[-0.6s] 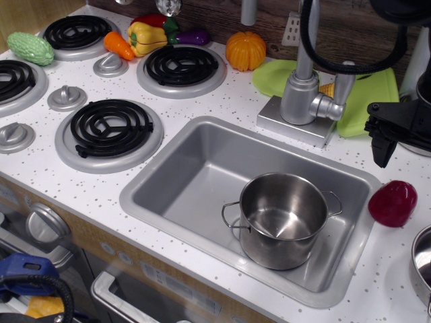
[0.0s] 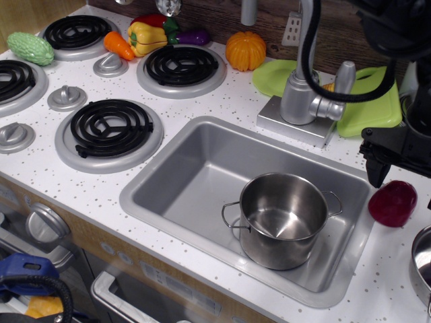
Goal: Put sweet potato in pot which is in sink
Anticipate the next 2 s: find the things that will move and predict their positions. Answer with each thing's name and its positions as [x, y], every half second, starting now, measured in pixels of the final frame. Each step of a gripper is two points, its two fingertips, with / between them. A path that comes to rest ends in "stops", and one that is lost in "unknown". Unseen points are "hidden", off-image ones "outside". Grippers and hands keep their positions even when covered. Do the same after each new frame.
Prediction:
dark red sweet potato: [393, 203] [393, 203] [365, 185] [325, 167] [283, 191]
black gripper: [376, 187]/[430, 209] [368, 197]/[420, 217] [343, 179]/[390, 201] [306, 159]/[348, 184] [266, 157]/[308, 186]

